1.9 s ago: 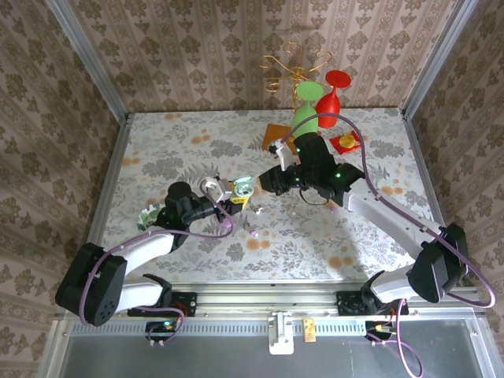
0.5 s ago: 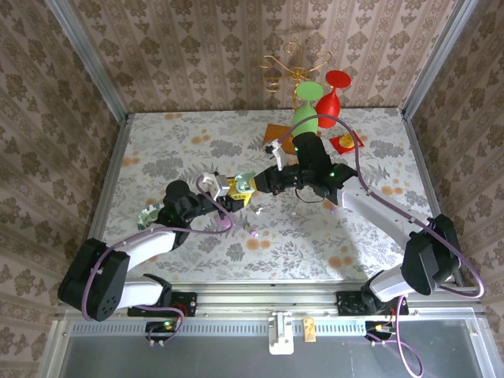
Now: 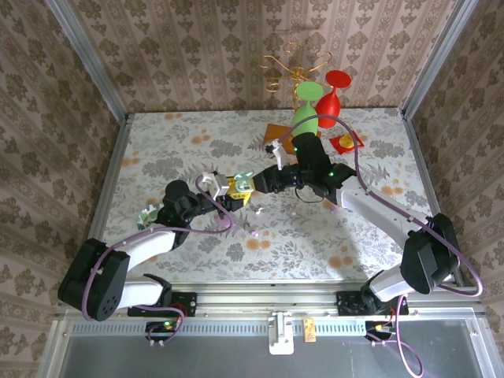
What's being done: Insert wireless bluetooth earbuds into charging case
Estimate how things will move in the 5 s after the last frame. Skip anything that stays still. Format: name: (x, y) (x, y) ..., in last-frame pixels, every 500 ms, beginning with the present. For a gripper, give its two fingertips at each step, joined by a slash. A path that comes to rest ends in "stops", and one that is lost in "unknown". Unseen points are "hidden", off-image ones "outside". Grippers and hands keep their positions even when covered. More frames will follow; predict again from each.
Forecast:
mint green charging case: (243, 183) (243, 182) (243, 183) (240, 179) (238, 176) (246, 173) (249, 169) (242, 172) stops
green plastic goblet: (306, 111) (306, 111) (306, 111) (306, 111) (306, 111) (306, 111) (305, 109) (301, 109) (301, 108) (297, 116) (305, 114)
left gripper: (243, 180)/(251, 192) (242, 179)/(250, 191) (241, 179)/(250, 191) (238, 173)/(247, 186) (235, 169)/(247, 184) (229, 168)/(247, 191) (215, 174)/(238, 195) (203, 175)/(229, 191) (196, 176)/(221, 191) (190, 176)/(216, 189) (179, 177)/(206, 188)
right gripper: (250, 183)/(250, 180) (246, 175)/(247, 171) (240, 171)/(242, 167) (243, 178)/(240, 168) (245, 181)/(239, 169) (250, 176)/(244, 167) (252, 170)/(246, 162) (244, 175)/(240, 167) (241, 180)/(239, 169) (229, 206)/(226, 196) (228, 220)/(221, 210)

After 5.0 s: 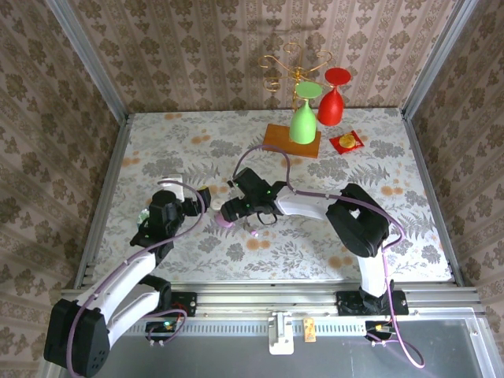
purple charging case: (224, 220) hidden hidden hidden (254, 220) hidden hidden (289, 226) (292, 226) (294, 226) (292, 221)
left gripper: (179, 177)/(206, 188) (166, 178)/(194, 184) (164, 178)/(192, 183) (169, 177)/(198, 184) (188, 176)/(215, 188) (212, 177)/(236, 194) (220, 178)/(242, 197) (229, 181)/(251, 202) (236, 184)/(258, 209) (243, 187)/(264, 216) (261, 196)/(276, 226)
right gripper: (228, 220)/(221, 210) (216, 232)/(209, 221) (218, 231)/(211, 221) (237, 225)/(229, 216) (267, 222)/(260, 215) (293, 226)/(285, 217) (294, 226)/(284, 218) (298, 228)/(283, 219) (301, 230)/(285, 218) (302, 228)/(288, 217) (301, 223)/(287, 212)

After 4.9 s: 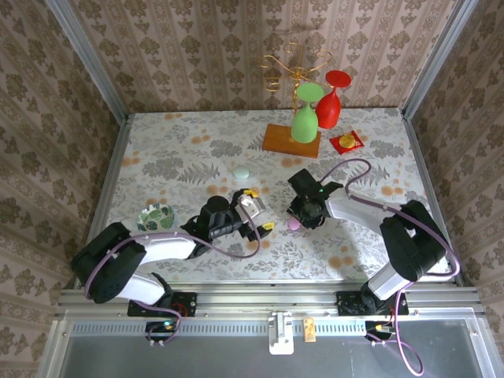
purple charging case: (294, 224) (287, 212) (281, 207) (280, 205) (271, 194) (266, 189) (267, 185) (265, 179) (261, 176) (259, 179) (257, 182)
left gripper: (257, 194)/(274, 225) (274, 203)/(285, 227) (277, 199)/(287, 216) (276, 198)/(287, 213) (267, 188)/(275, 203) (261, 182)/(269, 196) (261, 176)/(271, 195) (259, 170)/(271, 190) (256, 169)/(268, 185) (254, 172)/(265, 188) (253, 175)/(263, 191)
right gripper: (302, 225)/(288, 214) (295, 216)/(284, 203) (291, 212)/(280, 197) (291, 212)/(278, 193) (290, 204)/(275, 185) (283, 197)/(270, 180) (275, 191)/(267, 176) (273, 185)/(266, 170) (270, 182)/(264, 167) (267, 182)/(268, 167) (265, 182)/(273, 168)

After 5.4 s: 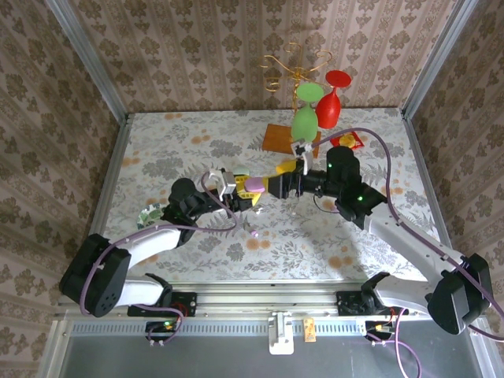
left gripper: (252, 178)/(261, 193) (252, 180)/(262, 195) (253, 183)/(262, 198) (253, 185)/(263, 200) (253, 184)/(264, 200) (254, 183)/(264, 200) (256, 180)/(265, 202) (254, 176)/(266, 199) (255, 176)/(266, 197) stops
right gripper: (263, 183)/(276, 168) (262, 180)/(275, 165) (262, 178)/(274, 162) (262, 177)/(272, 161) (264, 177)/(269, 168) (266, 177)/(268, 172) stops

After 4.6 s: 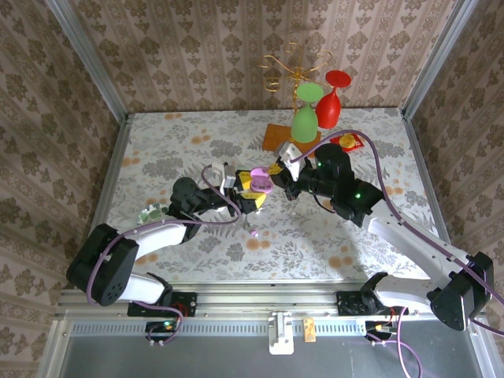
purple earbud: (334, 209) (334, 209) (334, 209) (334, 209) (334, 209) (334, 209) hidden hidden hidden hidden (306, 233)
right gripper: (268, 172)/(269, 169) (267, 174)/(270, 166) (264, 181)/(279, 158) (305, 190)/(306, 177) (324, 199)/(321, 190) (325, 202)/(321, 194) (326, 205)/(322, 198) (327, 209)/(323, 203) (326, 212)/(323, 207) (323, 215)/(320, 210) (310, 229)/(306, 226)

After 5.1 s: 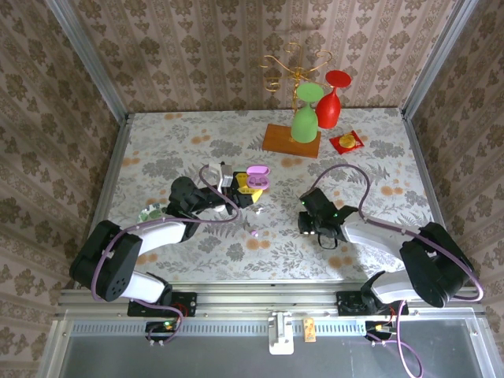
purple earbud: (306, 233) (299, 233) hidden (299, 225) (297, 223) (293, 218) (289, 214) (283, 203) (277, 196) (268, 189) (261, 181)
right gripper: (306, 233)/(302, 231) (300, 232)/(296, 231) (299, 224)/(295, 223) (300, 223)/(296, 223) (298, 221)/(295, 220) (295, 218)/(291, 216) (291, 214)/(287, 212) (282, 202)/(281, 199) (276, 194)/(275, 189) (267, 187)/(266, 183) (261, 179)/(261, 175)

